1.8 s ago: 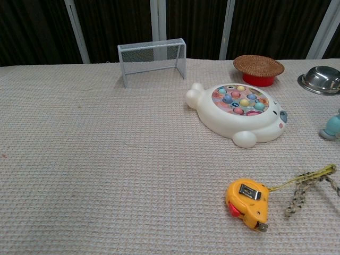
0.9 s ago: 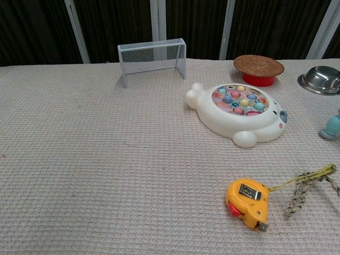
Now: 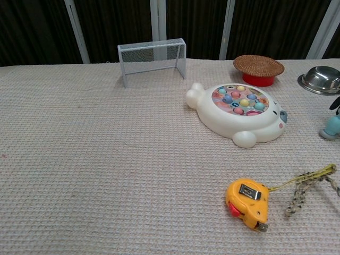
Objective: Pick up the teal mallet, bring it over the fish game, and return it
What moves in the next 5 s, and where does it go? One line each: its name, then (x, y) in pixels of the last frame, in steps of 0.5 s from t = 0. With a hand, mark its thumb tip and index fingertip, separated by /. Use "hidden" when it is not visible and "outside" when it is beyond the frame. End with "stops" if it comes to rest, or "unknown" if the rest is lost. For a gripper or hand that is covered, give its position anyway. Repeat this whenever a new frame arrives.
teal toy mallet: (333, 127) (333, 127) (333, 127) (333, 127) (333, 126) (332, 124) (332, 120) (322, 106) (294, 89) (271, 85) (270, 88)
five-fingered robot hand: (339, 125)/(330, 109) (339, 129)/(330, 115) (339, 131)/(336, 116) (339, 132)/(337, 116) (339, 131)/(335, 115) (339, 130)/(334, 114) (339, 126)/(333, 111) (328, 112)/(322, 96) (297, 94)/(290, 78) (272, 89)/(263, 73) (270, 90)/(261, 74)

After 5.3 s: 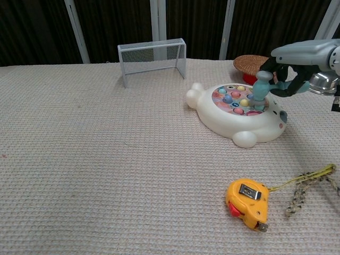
teal toy mallet: (270, 89) (273, 92) (285, 79) (315, 100) (328, 117) (331, 122) (332, 125) (334, 129) (333, 125) (333, 124) (333, 122)
five-fingered robot hand: (270, 91)/(261, 74) (273, 95)/(263, 78) (286, 82)/(276, 66) (319, 104)/(311, 87) (336, 121)/(329, 104) (339, 128)/(333, 112) (339, 130)/(335, 115) (339, 132)/(336, 121) (339, 129)/(332, 118) (339, 127)/(328, 117) (339, 125)/(329, 113)

